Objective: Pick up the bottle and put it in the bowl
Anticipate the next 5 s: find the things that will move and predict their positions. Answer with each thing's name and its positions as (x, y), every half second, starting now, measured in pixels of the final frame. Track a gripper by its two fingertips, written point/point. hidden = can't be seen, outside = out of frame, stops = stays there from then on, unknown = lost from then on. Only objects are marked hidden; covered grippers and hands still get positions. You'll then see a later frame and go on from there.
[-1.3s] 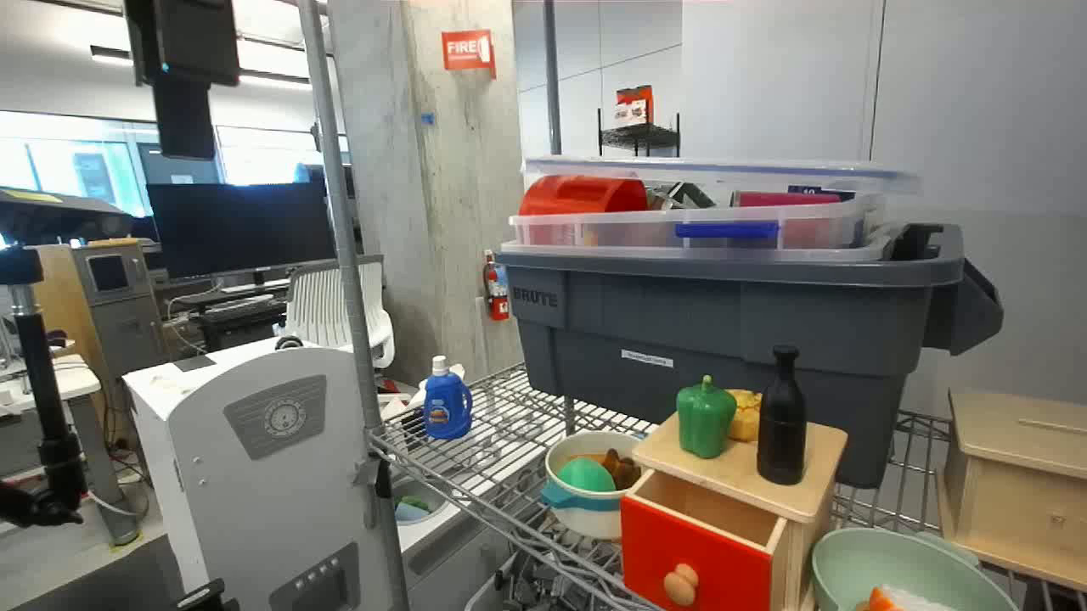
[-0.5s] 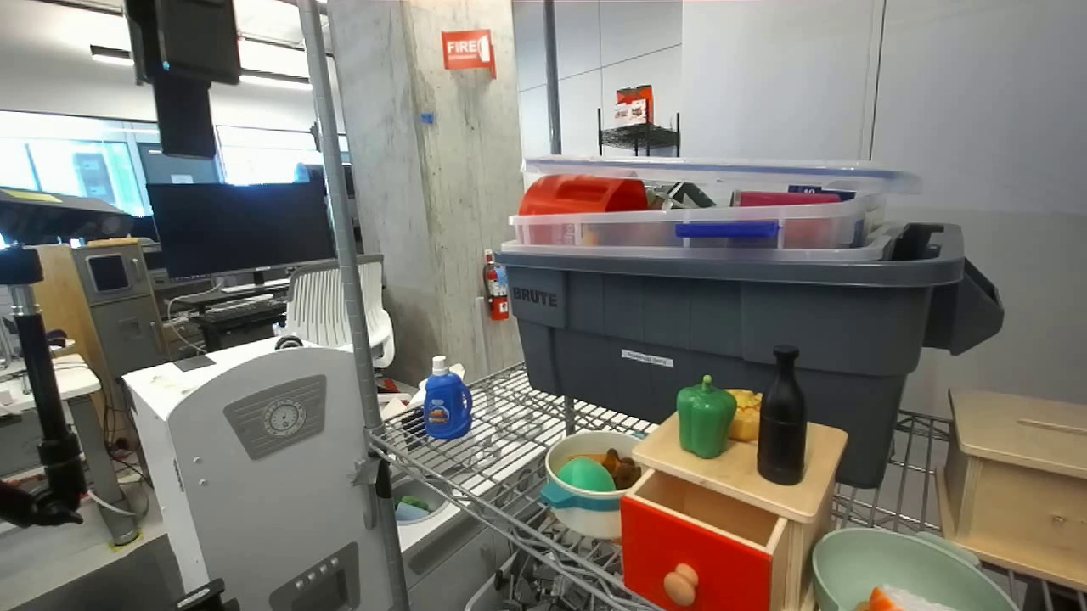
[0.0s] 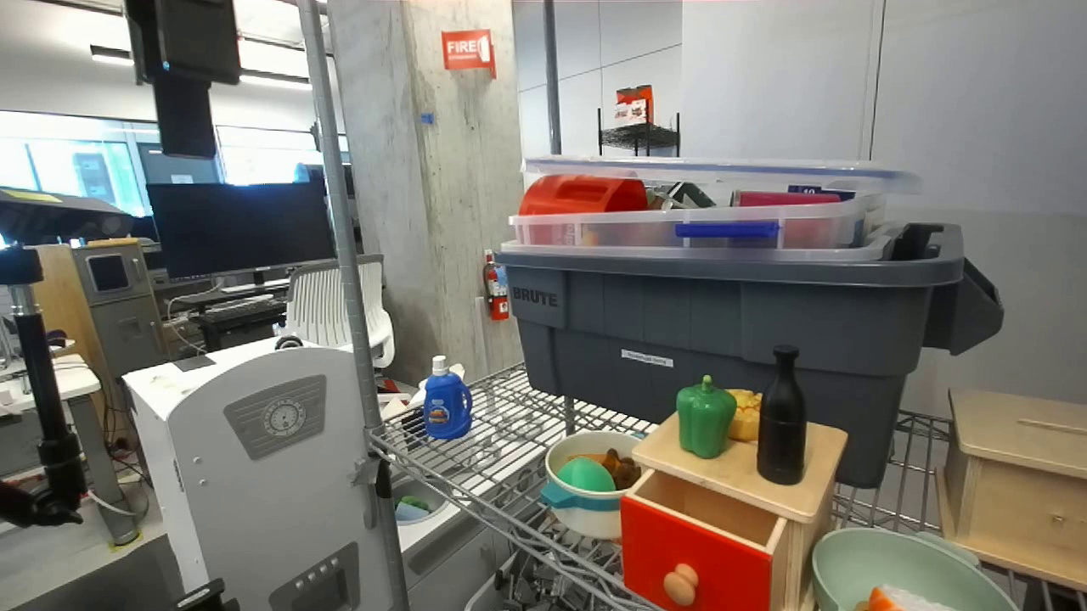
gripper: (207, 73)/(190, 152) (207, 73)/(190, 152) (207, 73)/(190, 152) (321, 25)/(286, 115) (619, 103)/(512, 149) (636, 120)/(530, 159) (636, 120)/(530, 159) (629, 131)/(524, 169) (611, 182)/(507, 212) (603, 226)/(498, 246) (550, 259)/(456, 273)

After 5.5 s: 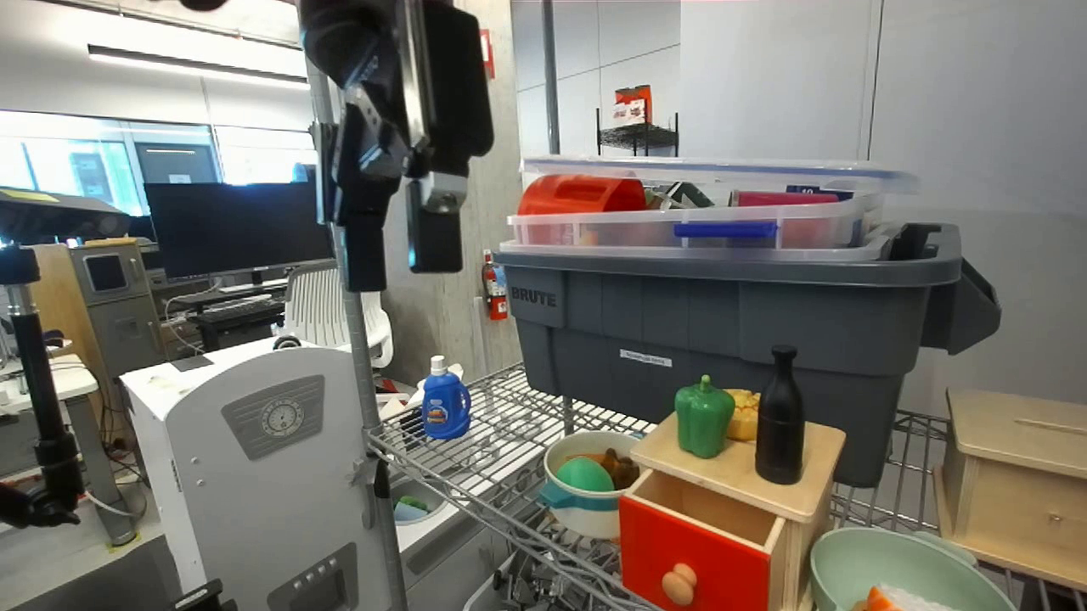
gripper: (440, 271)/(371, 292) (316, 217)/(279, 262) (417, 179)/(314, 223) (425, 274)/(333, 270) (426, 289)/(336, 287) (441, 285)/(349, 290) stops

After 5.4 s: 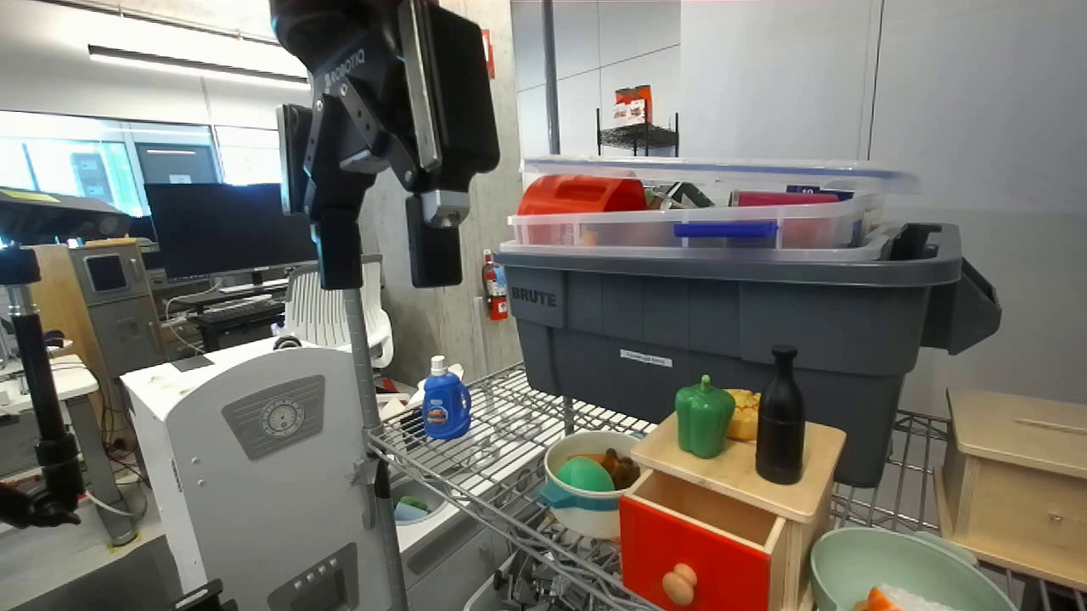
gripper: (441, 285)/(349, 290) (441, 285)/(349, 290) (441, 285)/(349, 290) (441, 285)/(349, 290) (441, 285)/(349, 290) (441, 285)/(349, 290) (441, 285)/(349, 290) (441, 285)/(349, 290) (441, 284)/(349, 290) (449, 280)/(350, 281) (492, 279)/(391, 276)

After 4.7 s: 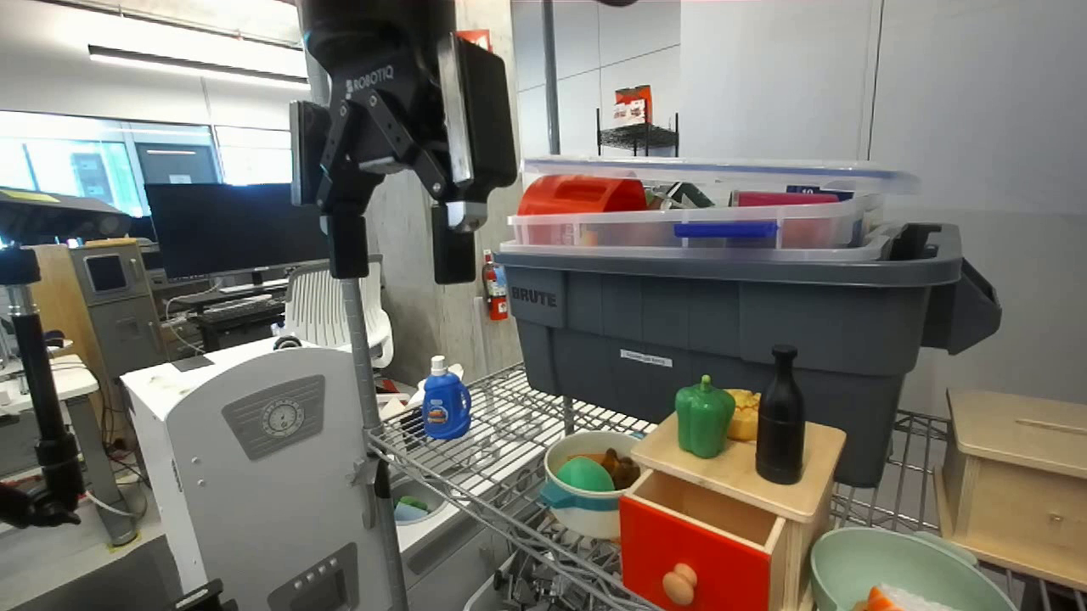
gripper: (456, 282)/(356, 280) (518, 288)/(417, 283) (617, 325)/(505, 312) (682, 318)/(568, 310) (703, 309)/(587, 311) (692, 310)/(578, 306) (697, 323)/(583, 317) (730, 335)/(616, 328) (757, 338)/(643, 331) (807, 338)/(681, 331) (857, 346)/(721, 337)

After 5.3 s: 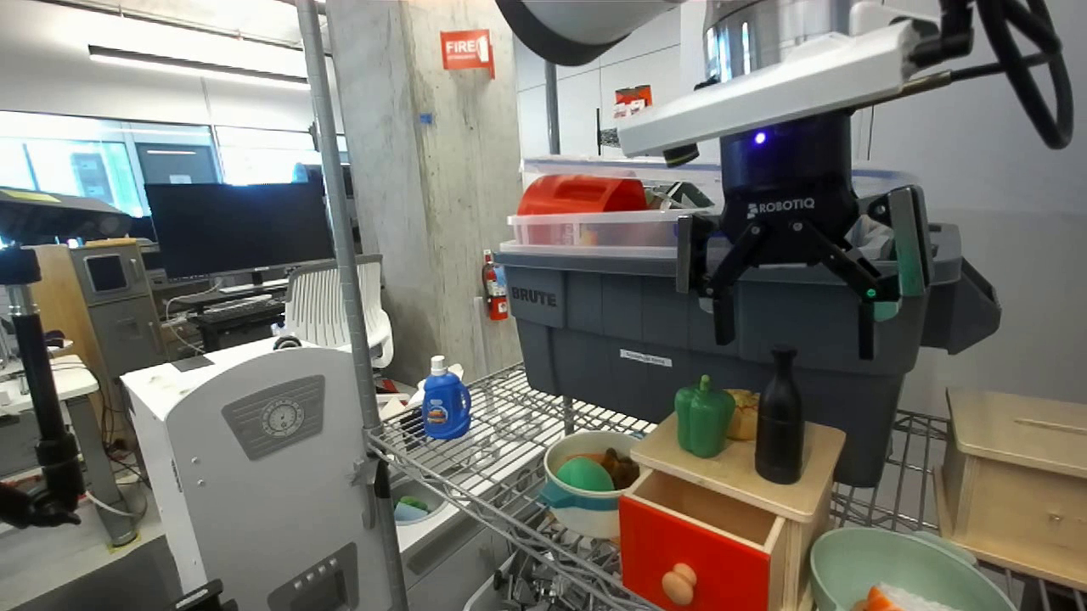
gripper: (865, 355)/(732, 344) (841, 368)/(721, 357) (841, 358)/(722, 349) (840, 357)/(723, 348) (811, 372)/(753, 367) (791, 373)/(784, 372) (807, 373)/(771, 369) (849, 360)/(746, 352) (877, 365)/(750, 354) (879, 373)/(750, 361) (871, 378)/(744, 365)

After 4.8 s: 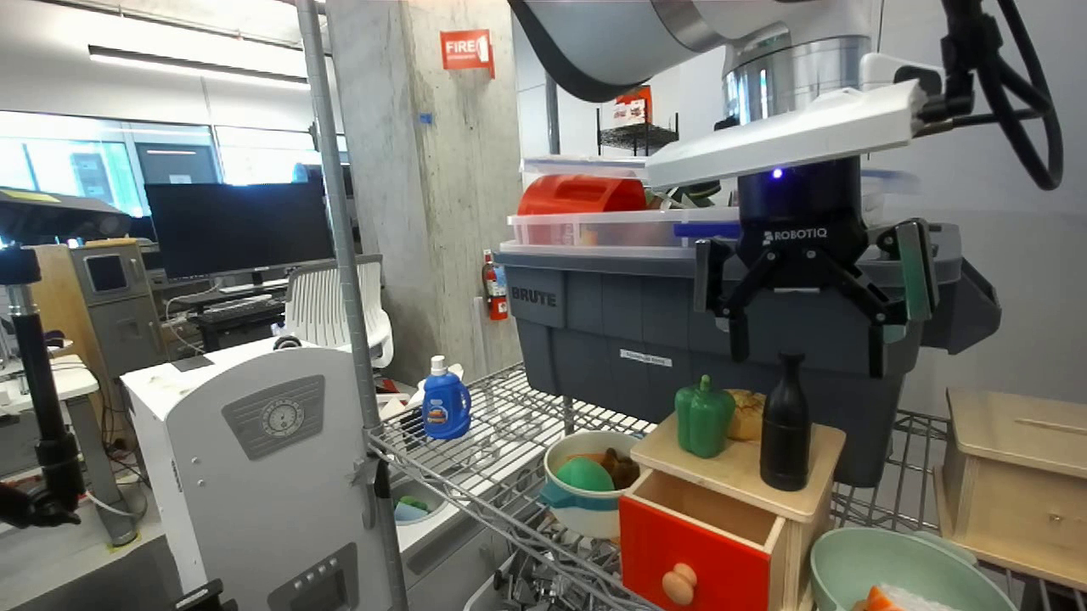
black bottle: (786, 428) (786, 428) (786, 428) (786, 426) (783, 422) (777, 421) (739, 402) (707, 397) (692, 394) (694, 395) (709, 392)
gripper: (874, 374)/(747, 362) (868, 387)/(741, 373) (843, 396)/(755, 385) (801, 381)/(775, 378) (800, 382)/(773, 379) (793, 380)/(767, 378) (751, 361)/(726, 359) (718, 353)/(693, 353) (702, 350)/(678, 350) (699, 349)/(675, 349) (709, 341)/(685, 342)

